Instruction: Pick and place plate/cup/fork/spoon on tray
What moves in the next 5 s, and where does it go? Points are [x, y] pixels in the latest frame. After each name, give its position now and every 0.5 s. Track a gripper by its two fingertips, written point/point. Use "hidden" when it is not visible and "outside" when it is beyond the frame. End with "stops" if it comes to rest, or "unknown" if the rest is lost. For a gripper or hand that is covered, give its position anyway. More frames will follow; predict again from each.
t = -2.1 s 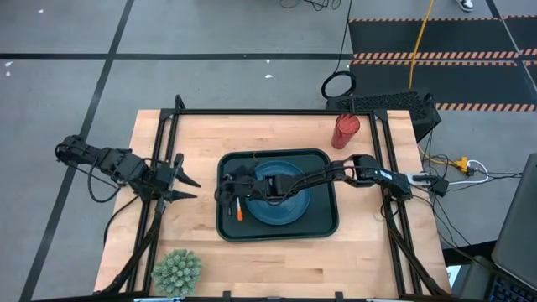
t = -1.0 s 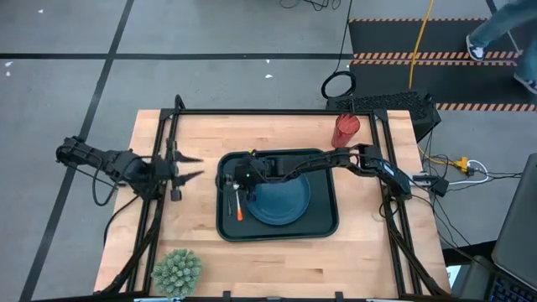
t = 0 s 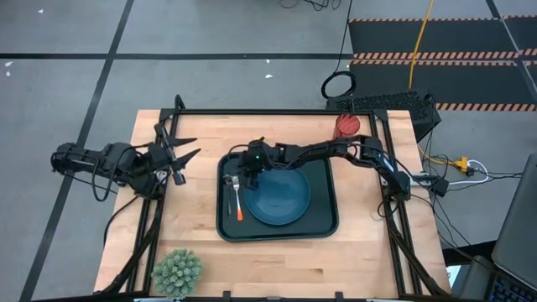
robot's right gripper: [236, 171]/[237, 166] [234, 176]/[234, 171] [232, 172]/[232, 166] [240, 173]/[241, 168] [231, 173]/[231, 167] [234, 177]/[234, 172] [235, 182]/[235, 177] [235, 180]/[235, 175] [237, 181]/[237, 175] [235, 177]/[236, 172] [233, 181]/[233, 176]

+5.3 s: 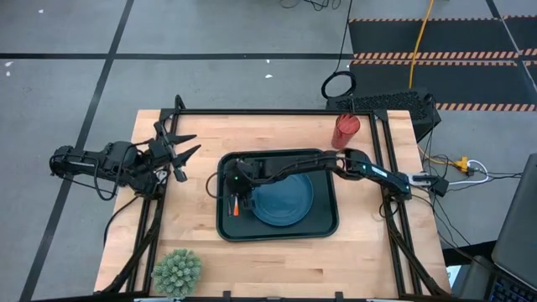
robot's right gripper: [233, 193]/[232, 187] [234, 196]/[234, 190] [234, 197]/[234, 191] [235, 200]/[235, 194] [235, 199]/[235, 193] [234, 198]/[234, 192] [233, 192]/[233, 187] [236, 194]/[236, 189] [249, 187]/[249, 181] [271, 181]/[273, 175] [302, 181]/[305, 177]

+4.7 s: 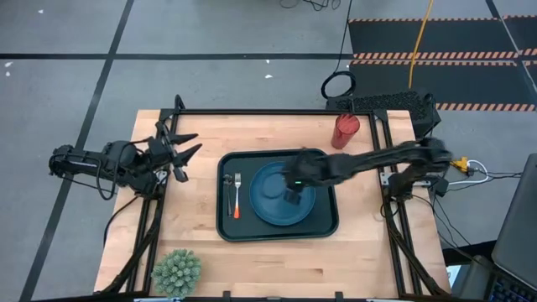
robot's right gripper: [283, 179]/[286, 173] [304, 181]/[307, 177] [314, 172]/[318, 168] [313, 178]/[317, 175] [308, 179]/[312, 176] [305, 177]/[309, 174] [302, 177]/[306, 173] [304, 174]/[307, 171] [312, 157]/[316, 153] [327, 131]/[332, 127] [334, 129]/[339, 125]

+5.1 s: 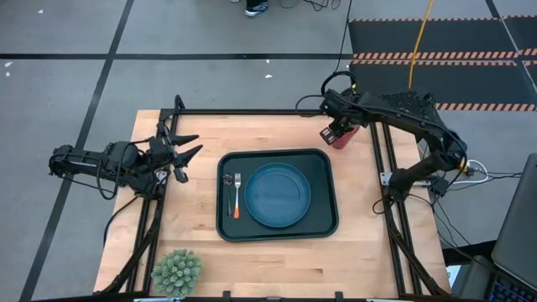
red translucent cup: [345, 132] [345, 132] [347, 127] [342, 131] hidden hidden hidden hidden hidden hidden [315, 156]
robot's right gripper: [335, 129]/[340, 125] [335, 129]/[341, 124] [337, 126]/[340, 123] [337, 129]/[337, 129] [323, 145]/[323, 145] [314, 156]/[314, 156] [308, 157]/[308, 157] [309, 161]/[309, 160] [305, 161]/[307, 158] [305, 160]/[309, 155] [309, 152]/[313, 147]

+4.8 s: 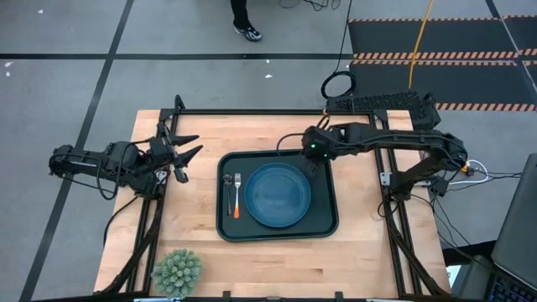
robot's left gripper: [200, 136]/[204, 145] [202, 139]/[205, 148] [218, 155]/[221, 163] [232, 165]/[235, 173] [232, 184]/[234, 192] [231, 194]/[233, 202] [232, 200]/[233, 208] stops
robot's right gripper: [307, 155]/[311, 150] [317, 144]/[322, 139] [334, 160]/[340, 155] [337, 183]/[342, 178] [334, 191]/[337, 185] [334, 194]/[337, 188] [334, 195]/[338, 189] [334, 197]/[338, 191] [332, 201]/[335, 195] stops

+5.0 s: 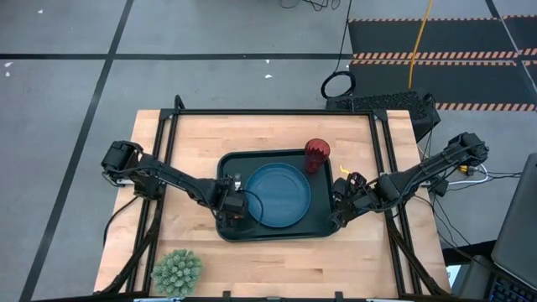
robot's left gripper: [231, 203]/[232, 210] [233, 201]/[233, 209] [232, 202]/[232, 210] [231, 204]/[231, 212] [232, 203]/[231, 211] [232, 199]/[232, 207] [232, 198]/[232, 206] [232, 198]/[232, 205] [231, 197]/[231, 205] [238, 181]/[239, 189] [236, 171]/[238, 180]
robot's right gripper: [330, 202]/[333, 196] [330, 202]/[333, 196] [330, 202]/[333, 196] [330, 202]/[334, 196] [330, 201]/[333, 195] [330, 201]/[333, 195] [330, 201]/[333, 195] [330, 201]/[333, 195] [330, 201]/[334, 195] [331, 192]/[335, 186] [333, 178]/[336, 171]

